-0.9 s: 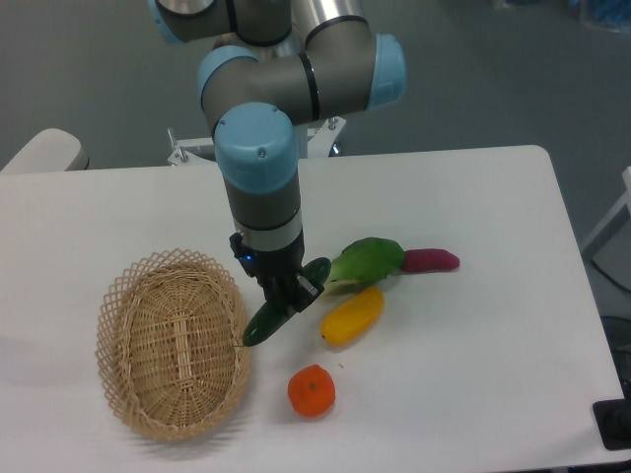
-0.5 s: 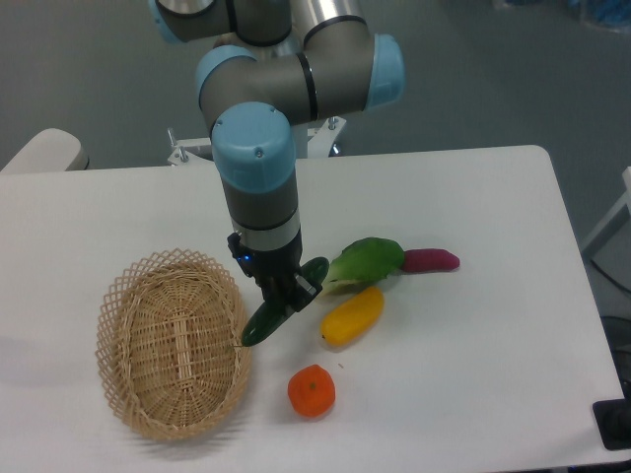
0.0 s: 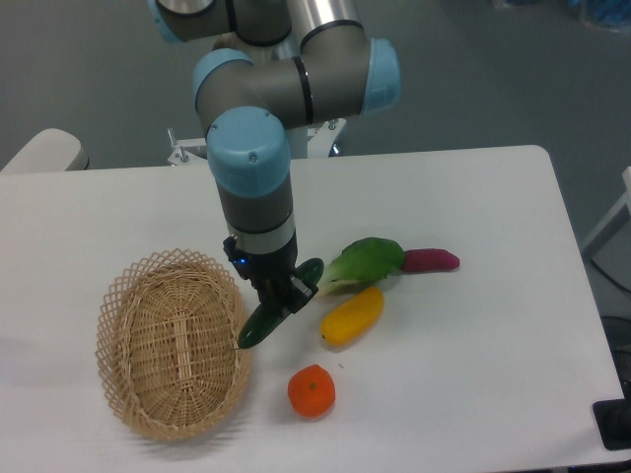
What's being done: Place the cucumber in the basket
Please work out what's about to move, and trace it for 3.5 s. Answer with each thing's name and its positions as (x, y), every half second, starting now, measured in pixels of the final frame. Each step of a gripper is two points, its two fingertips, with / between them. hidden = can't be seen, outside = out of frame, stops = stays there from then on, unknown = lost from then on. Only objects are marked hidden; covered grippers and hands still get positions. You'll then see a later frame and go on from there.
dark green cucumber: (281, 303) (246, 322) (200, 319) (184, 317) (172, 318) (170, 327) stops
gripper: (288, 311)/(274, 301) (251, 332)/(235, 325) (198, 326)/(185, 318) (179, 319)/(167, 311) (175, 326)/(161, 319) (190, 336)/(147, 314) (239, 356)/(188, 340) (343, 341)/(289, 319)

